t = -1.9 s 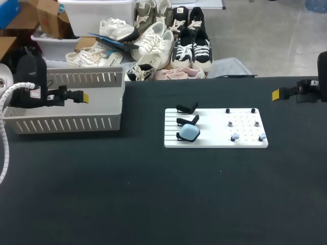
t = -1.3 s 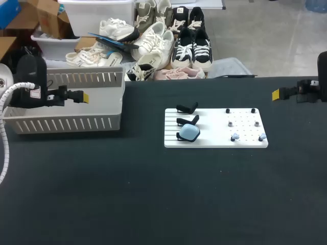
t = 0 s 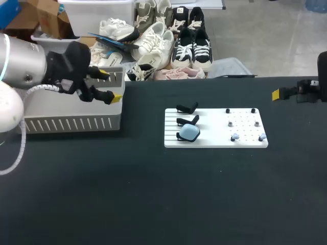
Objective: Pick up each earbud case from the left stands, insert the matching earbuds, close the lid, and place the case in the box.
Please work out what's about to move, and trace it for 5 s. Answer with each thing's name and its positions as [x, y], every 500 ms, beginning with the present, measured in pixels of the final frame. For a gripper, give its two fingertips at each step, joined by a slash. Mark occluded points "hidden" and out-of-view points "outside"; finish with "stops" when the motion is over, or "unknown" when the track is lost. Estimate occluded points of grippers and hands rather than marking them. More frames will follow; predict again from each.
robot's left gripper: [108, 78]/[119, 98] [130, 83]/[134, 107] [155, 90]/[157, 114] [166, 103]/[168, 126] [175, 112]/[176, 136] [182, 115]/[183, 138] [183, 120]/[185, 142] [184, 122]/[186, 142] [186, 126]/[187, 138] [186, 128]/[187, 138] [187, 130]/[187, 137]

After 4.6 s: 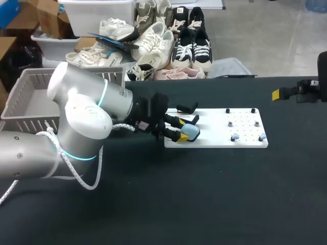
light blue earbud case: [189, 132] [189, 131] [189, 131] [192, 123] [198, 109] [209, 103] [219, 100] [225, 100] [227, 103] [229, 102] [226, 94]
robot's left gripper: [186, 128]/[187, 138] [187, 131]/[187, 137] [186, 130]/[187, 137] [189, 124]/[190, 130] [194, 110]/[195, 117] [206, 104]/[208, 110] [215, 98]/[217, 104] [222, 100]/[223, 106] [224, 104]/[225, 111] [227, 108]/[228, 114] [222, 95]/[223, 101]
robot's right gripper: [274, 97]/[297, 99] [274, 97]/[297, 99] [274, 97]/[297, 99] [274, 97]/[297, 99] [274, 97]/[297, 99] [272, 99]/[294, 101] [247, 110]/[269, 109] [237, 109]/[258, 107] [237, 107]/[257, 106] [242, 98]/[262, 97] [261, 109]/[282, 110]

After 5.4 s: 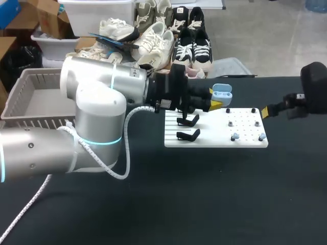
light blue earbud case: [222, 95] [218, 100] [216, 101] stops
robot's left gripper: [220, 97]/[221, 104] [216, 102]/[218, 109] [214, 103]/[215, 110] stops
robot's right gripper: [264, 115]/[287, 115] [264, 115]/[288, 114] [263, 115]/[287, 113] [268, 118]/[292, 111] [268, 131]/[290, 115] [263, 145]/[284, 127] [256, 148]/[276, 130] [257, 142]/[270, 131] [259, 141]/[270, 133] [261, 140]/[269, 134] [261, 139]/[267, 135]

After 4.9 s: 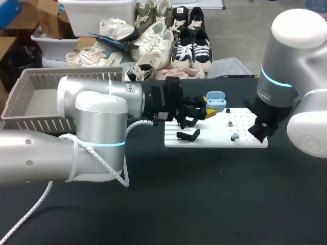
robot's right gripper: [261, 139]/[268, 134] [261, 140]/[266, 136] [260, 141]/[267, 137] [257, 142]/[266, 138] [255, 144]/[266, 140] [259, 140]/[269, 136] [257, 139]/[268, 135] [257, 139]/[268, 136] [259, 139]/[267, 136] [260, 139]/[265, 137] [261, 136]/[266, 134]

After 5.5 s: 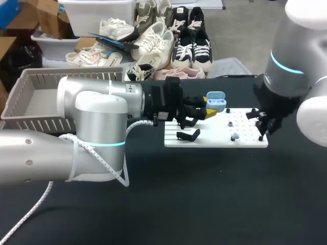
light blue earbud: [267, 131] [269, 130] [271, 130] [264, 119] [255, 107] [235, 98] [221, 95] [220, 95] stops
robot's right gripper: [264, 133]/[268, 132] [264, 133]/[269, 132] [268, 133]/[273, 132] [274, 127]/[280, 128] [262, 107]/[268, 110] [233, 98]/[238, 101] [218, 95]/[223, 97] [219, 95]/[224, 98] [219, 97]/[224, 99] stops

